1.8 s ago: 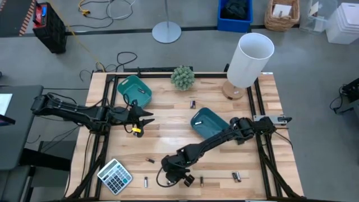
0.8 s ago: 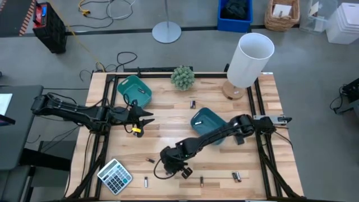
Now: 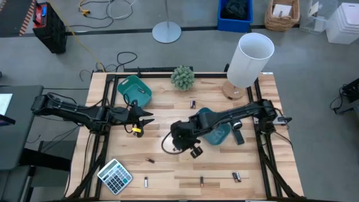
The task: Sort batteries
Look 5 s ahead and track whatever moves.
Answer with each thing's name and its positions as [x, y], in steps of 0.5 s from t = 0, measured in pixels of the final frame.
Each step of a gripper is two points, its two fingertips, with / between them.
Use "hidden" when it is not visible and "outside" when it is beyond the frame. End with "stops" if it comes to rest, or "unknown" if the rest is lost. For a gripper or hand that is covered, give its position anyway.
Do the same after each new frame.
robot's left gripper: [153, 115]/[154, 119] [153, 115]/[154, 119] [153, 115]/[154, 119] [153, 115]/[154, 119] [153, 115]/[154, 119] [153, 115]/[154, 119] [152, 118]/[153, 122] [153, 134]/[153, 139] [149, 149]/[147, 154] [144, 165]/[140, 173] [148, 176]/[143, 183]
robot's right gripper: [181, 147]/[179, 145] [194, 135]/[193, 133] [205, 126]/[205, 124] [208, 123]/[208, 121] [209, 122]/[209, 119] [209, 122]/[209, 117] [196, 130]/[196, 124] [194, 146]/[192, 140] [192, 143]/[191, 137] [191, 140]/[190, 132] [191, 139]/[190, 132]

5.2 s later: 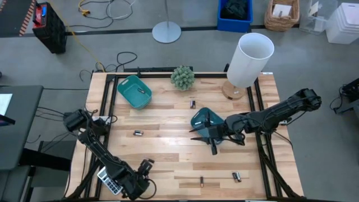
silver battery: hidden hidden hidden hidden hidden hidden hidden hidden [186, 146] [198, 126] [205, 114]
robot's left gripper: [148, 177]/[143, 184] [148, 179]/[143, 185] [149, 179]/[144, 186] [149, 179]/[143, 185] [149, 179]/[145, 184] [149, 178]/[147, 181] [151, 176]/[150, 178] [160, 170]/[159, 171] [185, 145]/[185, 146] [199, 118]/[199, 120] [206, 113]/[206, 115]
robot's right gripper: [191, 139]/[190, 132] [191, 139]/[190, 132] [191, 139]/[190, 132] [191, 139]/[190, 132] [191, 139]/[190, 132] [191, 139]/[190, 132] [191, 139]/[190, 131] [191, 139]/[190, 132] [194, 133]/[193, 126] [204, 130]/[204, 123] [202, 127]/[201, 119]

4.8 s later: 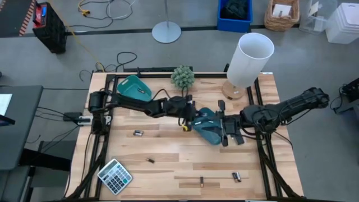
silver battery: [205, 114] [205, 118] [204, 134] [204, 134] [204, 135] [204, 135] [204, 135] hidden hidden hidden hidden
robot's left gripper: [203, 114]/[203, 116] [205, 112]/[205, 115] [204, 110]/[204, 116] [187, 101]/[187, 104] [164, 98]/[164, 100] [152, 99]/[153, 101] [148, 100]/[149, 102] [140, 98]/[141, 100] stops
robot's right gripper: [202, 128]/[201, 121] [202, 126]/[201, 119] [202, 127]/[201, 120] [202, 127]/[201, 120] [196, 119]/[195, 112] [175, 116]/[176, 109] [156, 128]/[156, 122] [148, 142]/[148, 136] [145, 157]/[145, 147] [148, 161]/[148, 152] [149, 164]/[149, 155]

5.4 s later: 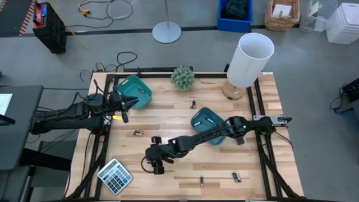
robot's right gripper: [147, 163]/[147, 154] [146, 164]/[147, 155] [148, 164]/[149, 155] [150, 164]/[151, 156] [150, 164]/[151, 155] [151, 162]/[152, 156] [151, 161]/[152, 159] [149, 158]/[150, 156] [146, 155]/[146, 153] [137, 137]/[137, 135] [137, 106]/[137, 104]

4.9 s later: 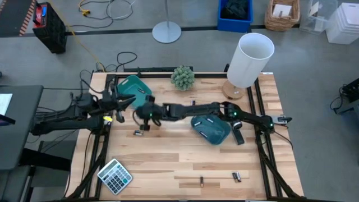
robot's left gripper: [135, 95]/[136, 98] [132, 95]/[133, 97] [133, 96]/[134, 99] [134, 97]/[134, 99] [144, 100]/[144, 102] [158, 103]/[158, 105] [164, 103]/[165, 106] [167, 103]/[167, 105] [167, 103]/[167, 106] stops
robot's right gripper: [137, 112]/[137, 111] [139, 90]/[139, 88] [138, 93]/[140, 86] [149, 97]/[151, 91] [180, 117]/[181, 110] [194, 135]/[193, 128] [196, 145]/[196, 139] [196, 155]/[196, 148] [199, 161]/[199, 154] [204, 164]/[205, 158] [208, 171]/[211, 166]

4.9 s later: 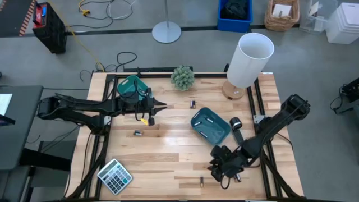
robot's left gripper: [167, 105]/[167, 107] [168, 111]/[168, 113] [167, 127]/[166, 129] [167, 126]/[167, 128] stops
robot's right gripper: [207, 169]/[210, 164] [206, 174]/[209, 168] [205, 168]/[208, 162] [199, 181]/[202, 175] [200, 184]/[205, 177] [199, 183]/[205, 176] [199, 185]/[205, 179] [200, 182]/[206, 177] [202, 176]/[204, 174] [202, 172]/[203, 171] [201, 167]/[202, 165]

